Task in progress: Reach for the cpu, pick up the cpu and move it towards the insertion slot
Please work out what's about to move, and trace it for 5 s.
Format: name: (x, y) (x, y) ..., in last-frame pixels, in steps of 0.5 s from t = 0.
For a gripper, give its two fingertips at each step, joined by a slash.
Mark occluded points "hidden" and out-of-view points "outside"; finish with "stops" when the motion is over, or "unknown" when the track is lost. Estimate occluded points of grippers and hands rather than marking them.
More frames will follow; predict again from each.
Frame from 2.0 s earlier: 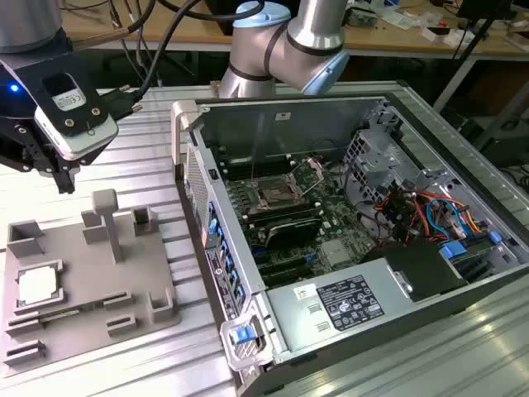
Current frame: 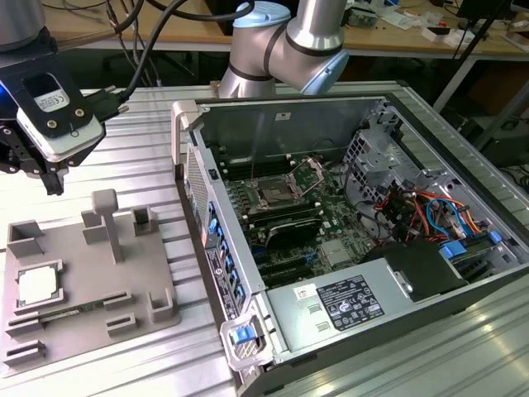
gripper: (58, 190)/(58, 190) (57, 191)/(56, 191) (56, 191)/(55, 191) (55, 191)/(54, 191) (54, 191)/(53, 191) (53, 191)/(53, 191) (52, 191)/(52, 191) (51, 191)/(50, 191) (50, 191)/(49, 192) stops

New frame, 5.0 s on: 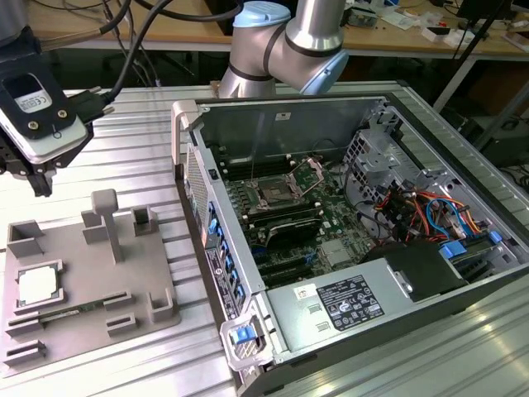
gripper: (47, 192)/(46, 192) (43, 192)/(43, 192) (39, 193)/(38, 193) (33, 194)/(32, 194) (30, 194)/(29, 195) (27, 195)/(27, 195) (24, 195)/(24, 195) (22, 196)/(21, 196) (20, 196)/(19, 197) (11, 199)/(10, 199) (0, 201)/outside

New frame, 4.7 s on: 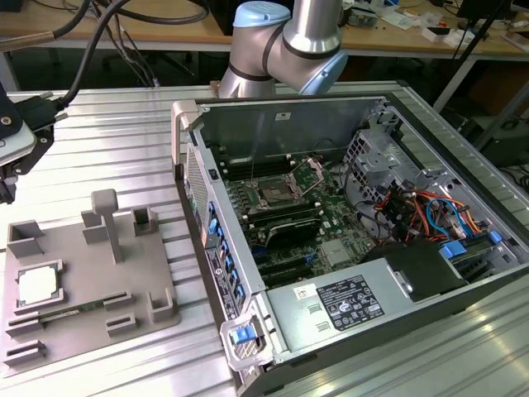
gripper: (8, 199)/(7, 199) outside outside outside (4, 201)/outside (16, 198)/outside (20, 200)/outside (22, 204)/outside (24, 206)/outside (25, 209)/outside (26, 212)/outside

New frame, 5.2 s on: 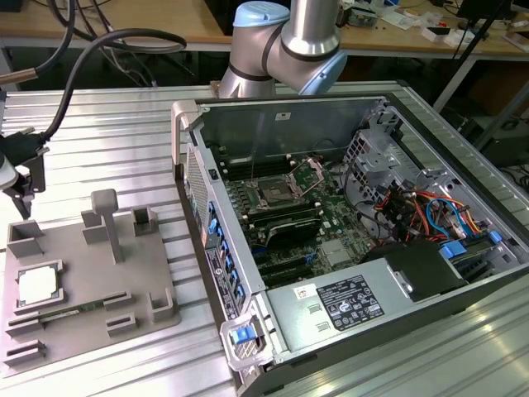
gripper: (27, 214)/outside (28, 217)/outside (29, 218)/outside (29, 218)/outside (30, 219)/outside (30, 220)/outside (31, 222)/outside (32, 224)/outside (34, 227)/outside (35, 230)/outside (36, 234)/outside

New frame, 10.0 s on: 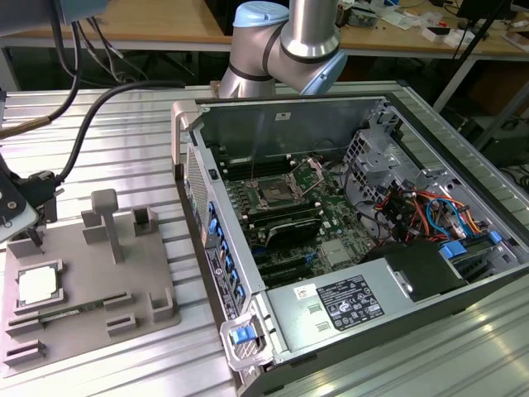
gripper: (39, 240)/outside (39, 242)/outside (40, 242)/outside (40, 243)/outside (41, 244)/outside (41, 244)/outside (41, 245)/outside (42, 247)/outside (45, 251)/outside stops

